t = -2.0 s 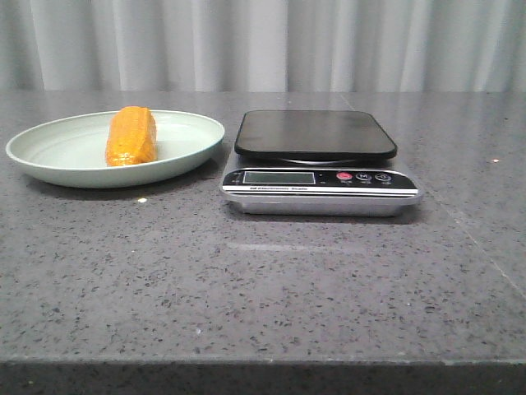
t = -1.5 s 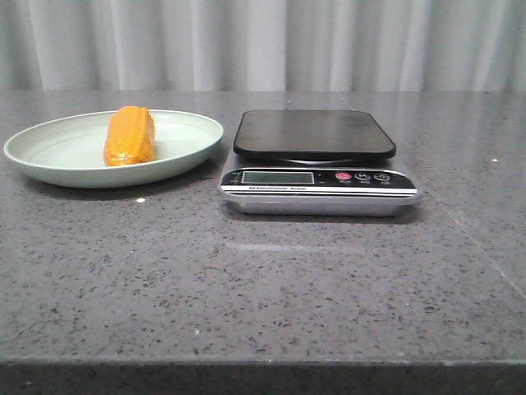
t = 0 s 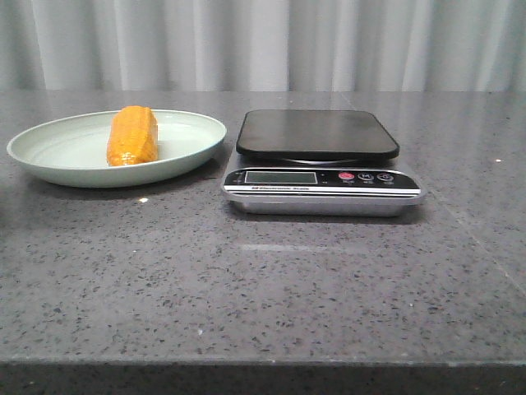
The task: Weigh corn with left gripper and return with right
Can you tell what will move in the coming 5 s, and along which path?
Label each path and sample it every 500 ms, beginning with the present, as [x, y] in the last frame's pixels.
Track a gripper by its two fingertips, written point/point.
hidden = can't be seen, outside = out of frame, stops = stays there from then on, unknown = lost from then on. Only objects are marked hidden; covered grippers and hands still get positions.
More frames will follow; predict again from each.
orange corn cob: [131, 137] [131, 137] [126, 138] [149, 113] [224, 55] [289, 105] stops
left gripper: outside [87, 80]/[162, 86] [98, 125]/[169, 125] [124, 123]/[184, 122] [202, 59]/[257, 58] [262, 117]/[323, 107] [265, 109]/[334, 98] outside outside outside outside

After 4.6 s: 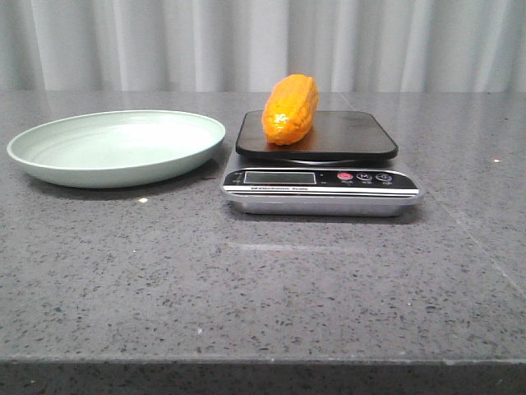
orange corn cob: [289, 109] [289, 109] [289, 109] [289, 109] [289, 109] [289, 109] [289, 109] [291, 108] [292, 107] [194, 64] [118, 87]
right gripper: outside outside outside outside outside outside outside [269, 48]/[338, 56] [260, 116]/[322, 116] [158, 73]/[222, 80] [74, 82]/[151, 91]

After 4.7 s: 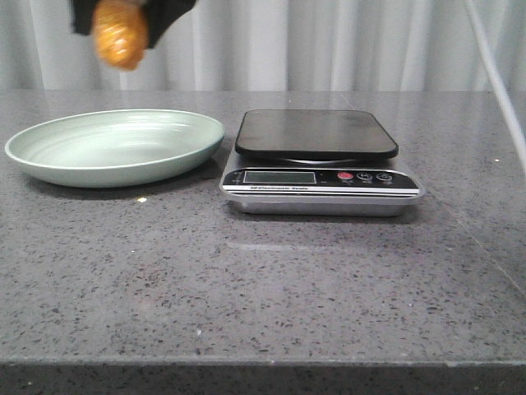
orange corn cob: [120, 33] [116, 125] [117, 133] stops
right gripper: [82, 34]/[150, 47] [68, 116]/[152, 121] outside outside outside outside outside outside outside outside outside

